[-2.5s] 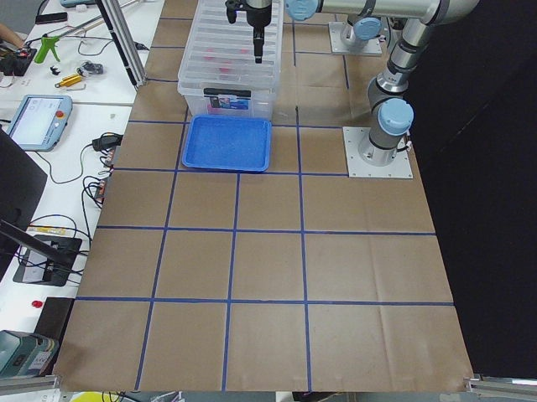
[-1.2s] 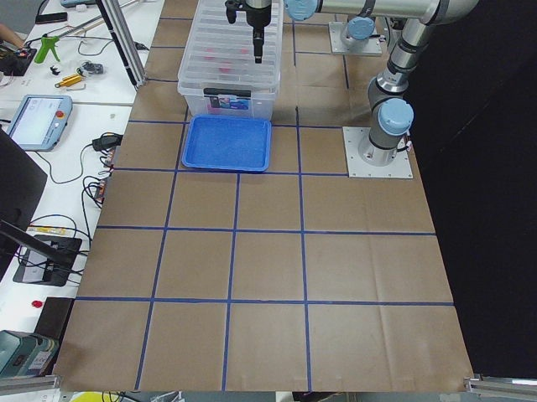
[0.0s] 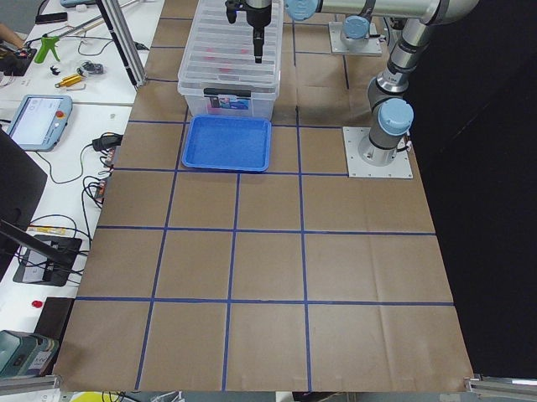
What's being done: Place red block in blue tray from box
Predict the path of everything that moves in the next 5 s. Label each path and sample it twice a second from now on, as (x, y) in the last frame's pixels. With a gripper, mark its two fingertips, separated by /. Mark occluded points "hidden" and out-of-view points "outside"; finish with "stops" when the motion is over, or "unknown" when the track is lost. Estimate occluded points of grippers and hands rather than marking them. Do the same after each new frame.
clear plastic box lid: (233, 37) (236, 31) (239, 25) (242, 19) (245, 15) (247, 11) (248, 6) stops
robot's left gripper: (259, 63)/(260, 46) (259, 63)/(260, 46) (259, 63)/(260, 46) (259, 63)/(260, 46) (259, 63)/(260, 46) (258, 64)/(259, 47) (256, 67)/(260, 50) (246, 67)/(257, 52) (238, 69)/(258, 61) (233, 73)/(255, 72) (227, 86)/(247, 87)
robot's right gripper: (258, 1)/outside outside outside outside outside outside outside outside outside outside outside

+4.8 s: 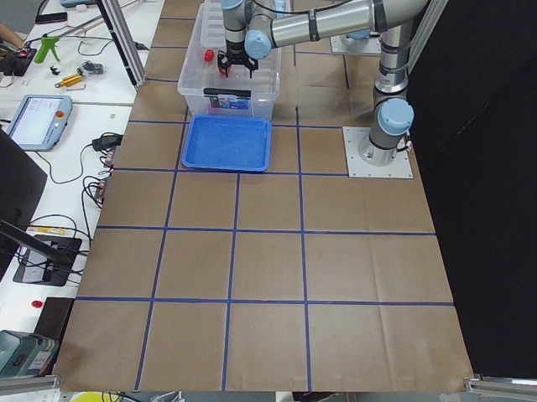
red block: hidden hidden hidden hidden (232, 79) (227, 86) (225, 104) (226, 130) (228, 137) (230, 142) (230, 142)
robot's left gripper: (229, 78)/(250, 79) (227, 94)/(247, 95) (226, 103)/(245, 104) (232, 106)/(242, 106) (230, 88)/(238, 88) (226, 82)/(235, 82) (221, 112)/(230, 112) (224, 133)/(232, 134) (226, 142)/(235, 143) (221, 139)/(239, 140) (224, 115)/(246, 114)

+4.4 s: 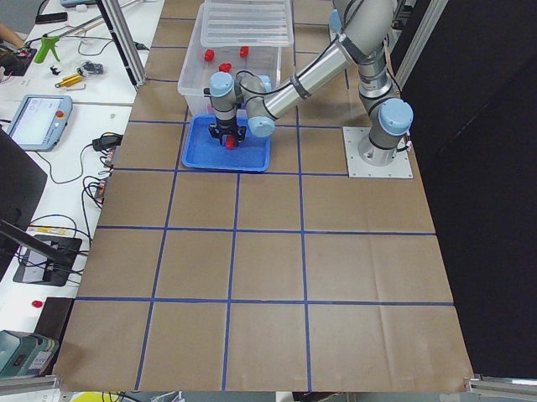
clear plastic box lid: (248, 5) (248, 5) (248, 5) (246, 6) (243, 8) (240, 12) (237, 17) (236, 22) (235, 27) (234, 32) (233, 37)
robot's left gripper: (223, 141)/(238, 143) (222, 120)/(244, 120) (233, 90)/(256, 86) (241, 78)/(264, 71) (243, 75)/(260, 62) (250, 69)/(256, 52) (256, 64)/(257, 47) stops

